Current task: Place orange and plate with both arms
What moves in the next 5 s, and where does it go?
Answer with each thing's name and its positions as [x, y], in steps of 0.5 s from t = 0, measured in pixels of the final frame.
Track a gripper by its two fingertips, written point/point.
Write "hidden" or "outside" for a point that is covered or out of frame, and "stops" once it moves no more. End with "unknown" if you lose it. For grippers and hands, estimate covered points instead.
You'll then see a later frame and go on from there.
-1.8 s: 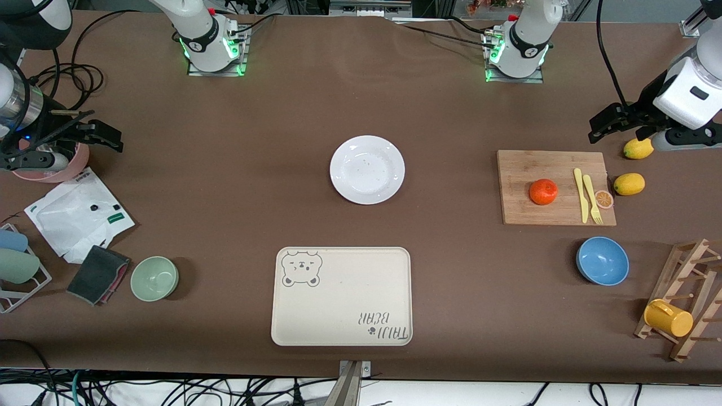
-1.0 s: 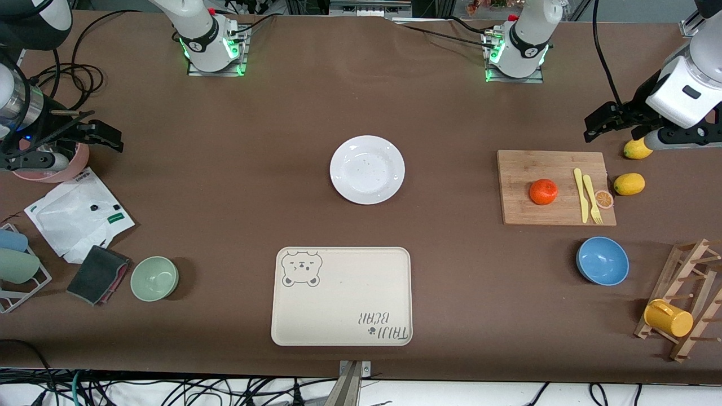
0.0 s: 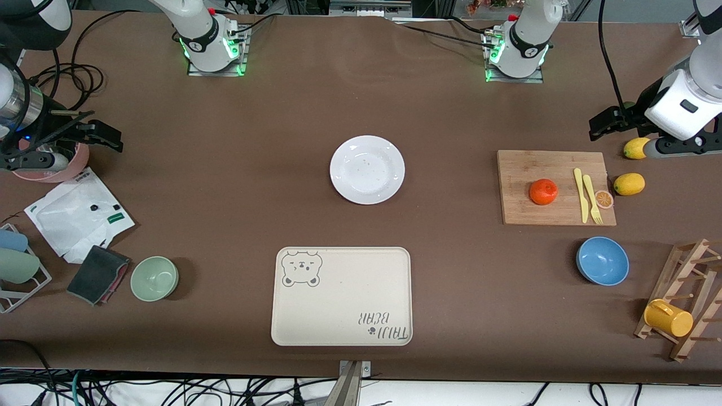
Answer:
orange: [544, 192] [544, 192] [544, 192] [544, 192] [544, 192] [543, 192] [540, 192] [533, 193] [476, 190] [406, 184] hidden
robot's left gripper: [592, 136]/[637, 133] [588, 141]/[632, 138] [582, 150]/[623, 147] [555, 186]/[590, 183] [535, 193]/[566, 192] [530, 193]/[559, 192] [527, 191]/[551, 190] [524, 194]/[547, 193] [473, 189]/[497, 185] [391, 186]/[414, 178] [352, 170]/[374, 161]
robot's right gripper: [76, 148]/[119, 148] [76, 148]/[119, 149] [77, 148]/[119, 149] [76, 148]/[119, 149] [76, 148]/[119, 149] [76, 148]/[119, 149] [76, 148]/[119, 149] [76, 148]/[119, 149] [76, 148]/[119, 149] [76, 148]/[119, 149] [94, 151]/[134, 150]

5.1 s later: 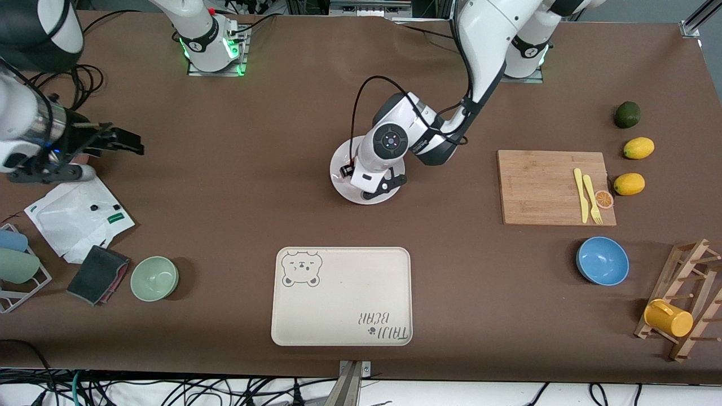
orange: hidden hidden [367, 174] [367, 174] [367, 174] [367, 174] [367, 174] [369, 178] [365, 198] [355, 236] [345, 271]
white plate: [367, 169] [367, 169] [367, 169] [367, 169] [367, 169] [367, 169] [367, 169] [369, 173] [366, 194] [357, 232] [348, 267]
robot's left gripper: [350, 170]/[371, 161] [350, 172]/[371, 163] [364, 177]/[390, 166] [410, 184]/[441, 172] [468, 183]/[503, 176] [519, 151]/[558, 153] [566, 149]/[607, 156] [560, 149]/[599, 155] [582, 156]/[621, 160] [592, 159]/[631, 164] [591, 162]/[630, 166]
robot's right gripper: [100, 153]/[139, 151] [187, 173]/[218, 169] [246, 178]/[268, 177] [292, 168]/[310, 166] [314, 165]/[329, 160] [329, 168]/[343, 162] [338, 170]/[344, 166] [343, 174]/[344, 173] [340, 191]/[341, 191] [335, 224]/[336, 224] [321, 258]/[322, 258]

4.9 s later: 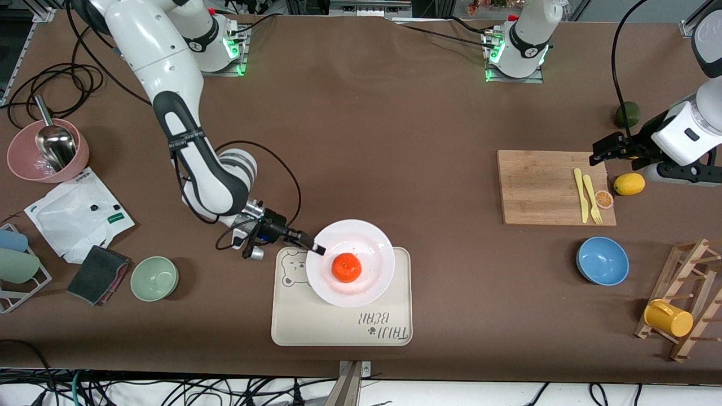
orange: [346, 267] [338, 288] stops
white plate: [350, 263] [342, 283] stops
robot's right gripper: [324, 252]/[324, 252] [316, 276]/[317, 276] [316, 277]/[316, 277] [317, 276]/[318, 276] [317, 275]/[318, 275] [316, 276]/[322, 276] [311, 276]/[321, 277] stops

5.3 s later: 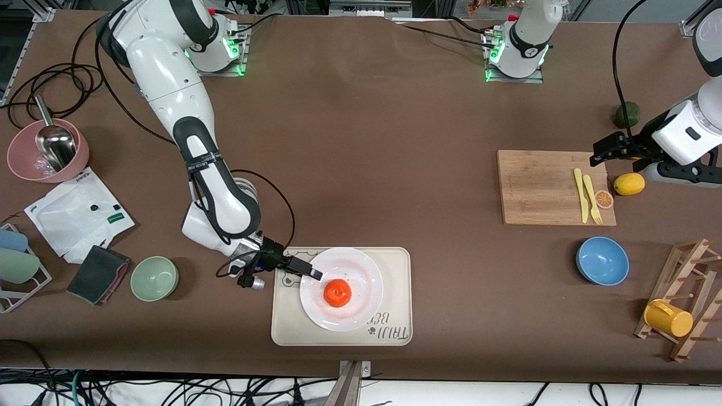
robot's left gripper: [592, 162]/[632, 167] [592, 162]/[632, 168] [590, 162]/[629, 168] [590, 162]/[630, 168] [584, 161]/[625, 169] [584, 160]/[625, 168] [585, 160]/[625, 167] [591, 159]/[633, 166] [585, 143]/[627, 152] stops
robot's right gripper: [307, 275]/[321, 277] [307, 274]/[321, 276] [306, 266]/[322, 268] [301, 258]/[318, 259] [289, 247]/[307, 247] [256, 233]/[278, 230] [217, 224]/[243, 217] [174, 209]/[206, 201] [148, 193]/[185, 187] [127, 150]/[169, 147] [73, 123]/[118, 125]

